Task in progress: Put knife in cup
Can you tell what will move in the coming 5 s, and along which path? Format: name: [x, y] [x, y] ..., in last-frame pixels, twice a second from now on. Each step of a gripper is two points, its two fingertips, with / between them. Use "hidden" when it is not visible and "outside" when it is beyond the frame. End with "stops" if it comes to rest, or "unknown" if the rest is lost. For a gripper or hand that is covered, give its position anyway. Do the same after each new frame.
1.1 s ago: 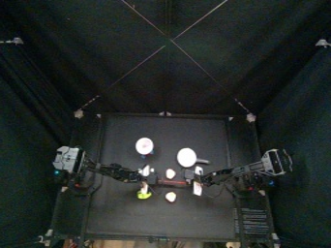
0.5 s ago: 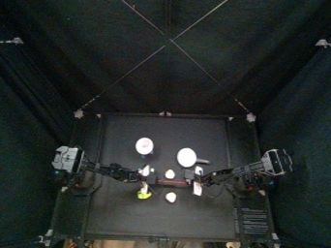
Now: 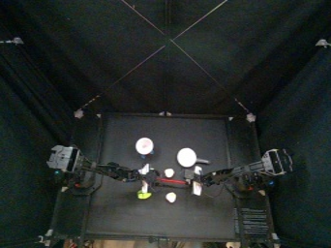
red plastic knife: [172, 181] [172, 181] [170, 172] [168, 156] [167, 149] [162, 151] [158, 150] [155, 149] [152, 149] [149, 147] [147, 144]
robot's left gripper: [162, 176]/[161, 186] [160, 173]/[160, 184] [153, 170]/[154, 181] [146, 164]/[147, 176] [138, 158]/[141, 167] [133, 154]/[138, 162] [130, 153]/[135, 160] stops
robot's right gripper: [183, 186]/[184, 182] [183, 185]/[184, 182] [181, 178]/[182, 174] [179, 165]/[180, 161] [177, 160]/[179, 156] [173, 157]/[175, 153] [169, 153]/[170, 150] [165, 153]/[166, 149] [162, 151]/[163, 147] [161, 145]/[163, 141] [159, 146]/[160, 142]

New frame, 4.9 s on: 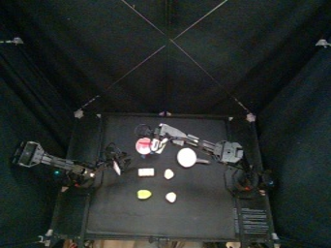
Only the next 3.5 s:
robot's right gripper: [158, 146]/[159, 142] [158, 145]/[159, 141] [158, 148]/[159, 144] [159, 149]/[160, 145] [158, 149]/[160, 145] [157, 150]/[160, 143] [156, 149]/[159, 141] [172, 153]/[174, 145]

